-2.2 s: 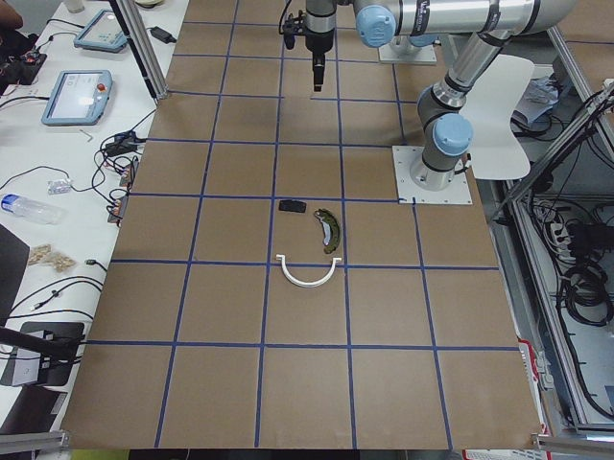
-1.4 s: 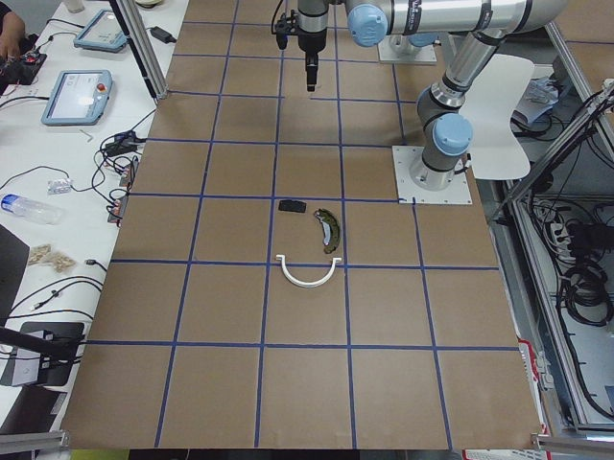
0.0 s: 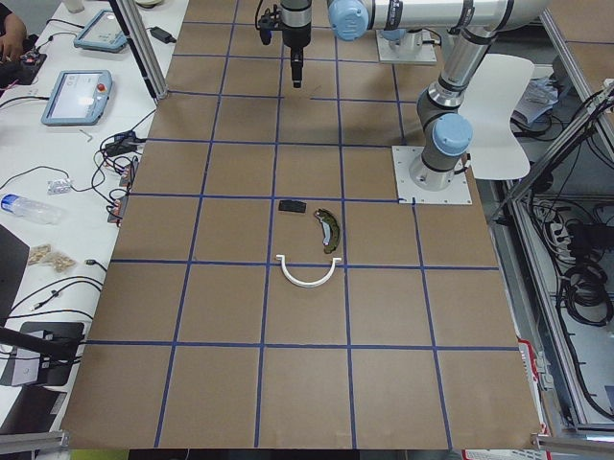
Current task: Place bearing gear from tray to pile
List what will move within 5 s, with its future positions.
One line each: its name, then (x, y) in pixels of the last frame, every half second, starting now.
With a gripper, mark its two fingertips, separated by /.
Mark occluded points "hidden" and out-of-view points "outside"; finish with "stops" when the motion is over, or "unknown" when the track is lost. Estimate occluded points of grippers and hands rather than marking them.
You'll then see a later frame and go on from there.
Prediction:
robot's right gripper: outside outside outside outside outside outside outside outside outside (300, 12)/(301, 9) (309, 68)/(311, 65)

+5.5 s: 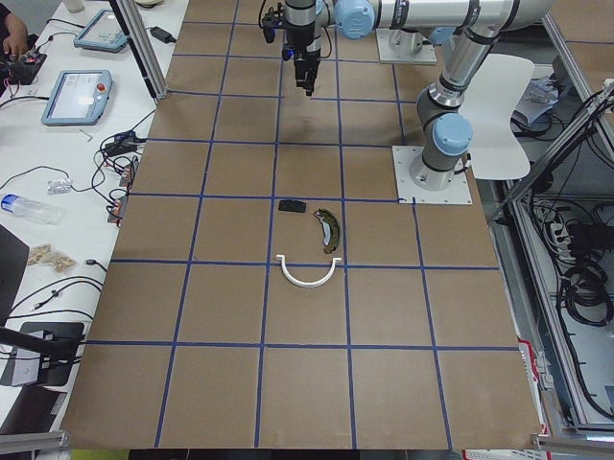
small black bearing gear: (309, 93) (306, 110) (306, 112) (306, 112) (306, 112) (306, 112) hidden hidden hidden hidden hidden
robot's left gripper: (300, 87)/(301, 67) (301, 87)/(301, 67) (301, 89)/(301, 68) (304, 96)/(306, 76) (312, 104)/(316, 86) (309, 114)/(309, 97) (304, 119)/(304, 102) (307, 123)/(307, 106) (308, 123)/(308, 108) (309, 119)/(310, 114) (301, 118)/(301, 113)
robot's right gripper: (311, 97)/(313, 93) (296, 85)/(300, 74) (292, 27)/(294, 15) outside outside outside outside outside outside outside outside

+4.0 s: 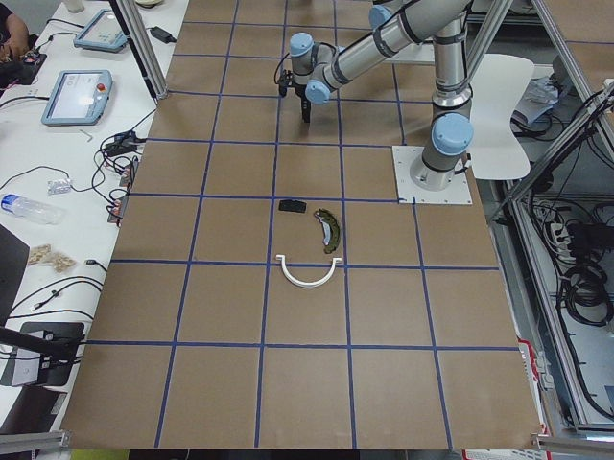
small black bearing gear: hidden hidden hidden hidden hidden (296, 44) (295, 70) (295, 96) (295, 116) hidden hidden
robot's left gripper: (308, 123)/(309, 109) (309, 119)/(310, 114) (300, 118)/(301, 113) (281, 132)/(281, 126) (276, 167)/(277, 160) (292, 203)/(294, 196) (298, 222)/(300, 214) (299, 226)/(301, 218) (297, 229)/(299, 220) (288, 228)/(294, 207) (270, 181)/(275, 161)
robot's right gripper: outside outside outside outside (295, 3)/(295, 1) (298, 50)/(299, 48) (299, 101)/(300, 99) (292, 104)/(298, 93) (281, 50)/(284, 37) (288, 8)/outside outside

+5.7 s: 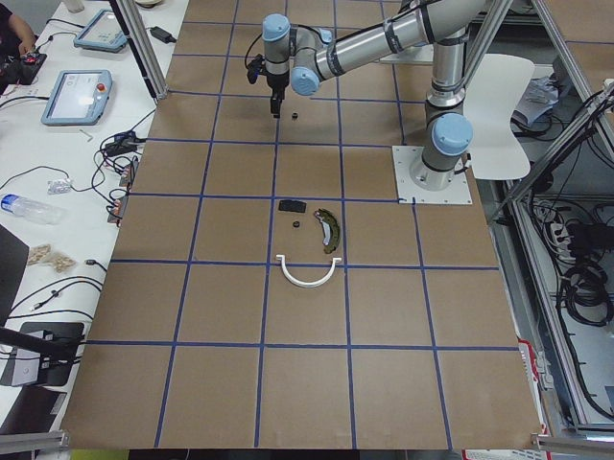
small black bearing gear: (295, 116) (295, 116) (295, 116) (295, 116) (295, 116) (295, 116) (287, 120) (279, 137) (277, 178) (275, 215) (280, 221)
robot's left gripper: (278, 118)/(282, 101) (288, 117)/(293, 100) (291, 122)/(295, 106) (292, 125)/(297, 109) (294, 124)/(298, 110) (295, 123)/(297, 115) (291, 121)/(292, 116) (274, 133)/(275, 128) (272, 172)/(272, 166) (282, 219)/(283, 213) (285, 232)/(286, 226)

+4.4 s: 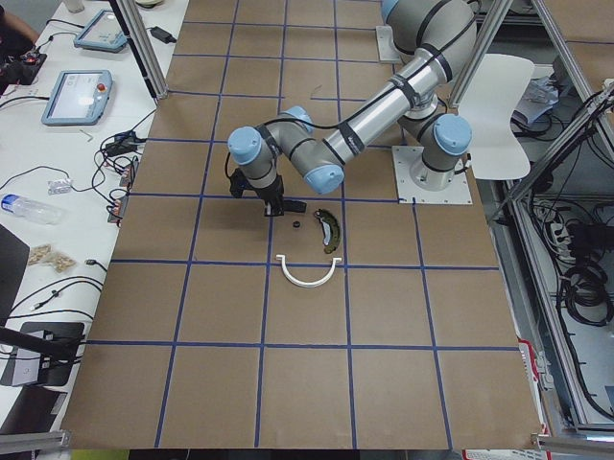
small black bearing gear: (274, 214) (279, 220) (284, 227) (288, 232) (290, 233) (292, 233) stops
robot's left gripper: (282, 216)/(283, 209) (284, 231)/(286, 225) (291, 231)/(292, 225) (295, 232)/(296, 225) (297, 232)/(297, 226) (295, 236)/(298, 219) (284, 229)/(288, 204) (259, 169)/(264, 146) (261, 98)/(267, 77) (279, 78)/(286, 60) (286, 88)/(292, 69)

